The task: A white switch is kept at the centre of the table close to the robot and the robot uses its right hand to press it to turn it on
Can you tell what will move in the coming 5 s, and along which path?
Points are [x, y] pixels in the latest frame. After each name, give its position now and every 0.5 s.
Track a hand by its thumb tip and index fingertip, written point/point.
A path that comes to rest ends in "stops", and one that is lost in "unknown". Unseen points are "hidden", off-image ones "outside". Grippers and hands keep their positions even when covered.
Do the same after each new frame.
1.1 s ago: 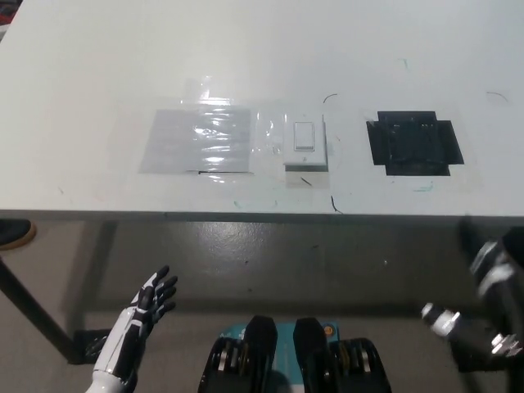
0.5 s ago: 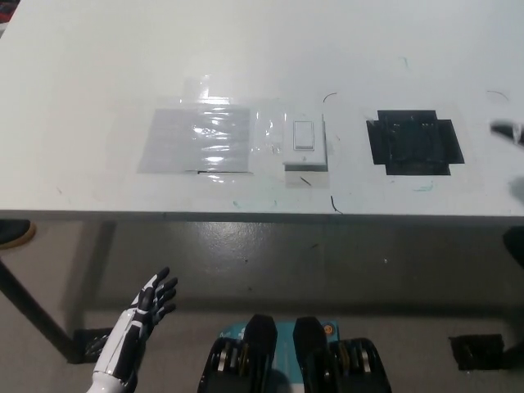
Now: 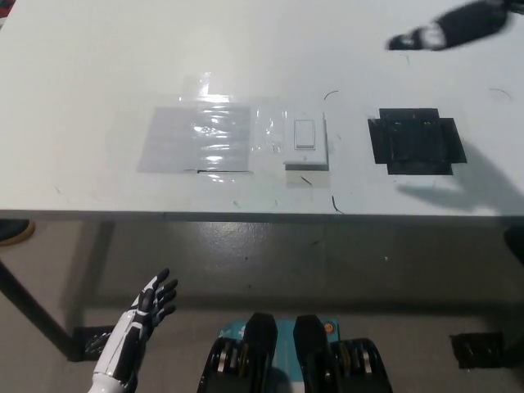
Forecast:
left hand: [149, 291]/[167, 270] [150, 287]/[168, 266] [150, 286]/[168, 265] [150, 286]/[168, 265] [149, 287]/[167, 266] [146, 295]/[164, 275] [143, 305]/[162, 285] [144, 305]/[162, 286] [144, 307]/[162, 288] [144, 310]/[162, 292] [143, 314]/[162, 295]
right hand: [389, 45]/[405, 0] [311, 70]/[280, 2] [285, 106]/[249, 29] [298, 136]/[264, 68] [307, 172]/[274, 110] [311, 191]/[277, 130] [311, 196]/[276, 134] [313, 197]/[278, 137] [315, 199]/[279, 139] stops

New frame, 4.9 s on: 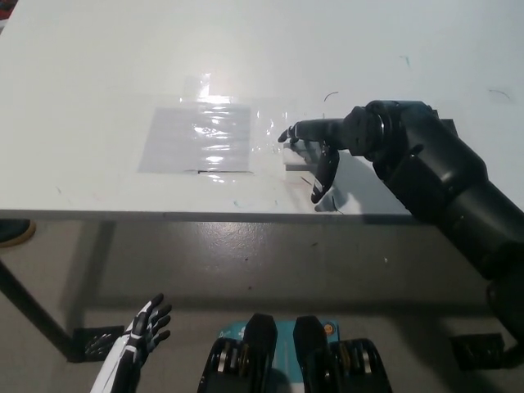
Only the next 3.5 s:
left hand: [143, 314]/[162, 296] [144, 310]/[162, 291] [147, 293]/[164, 274] [151, 274]/[169, 254] [152, 267]/[170, 248] [151, 263]/[170, 243] [151, 274]/[170, 254] [151, 284]/[169, 265]
right hand: [314, 202]/[279, 141] [315, 161]/[285, 89] [356, 61]/[343, 7] [427, 83]/[439, 38] [458, 262]/[495, 138] [424, 317]/[470, 233] [395, 334]/[433, 270] [391, 345]/[429, 279]

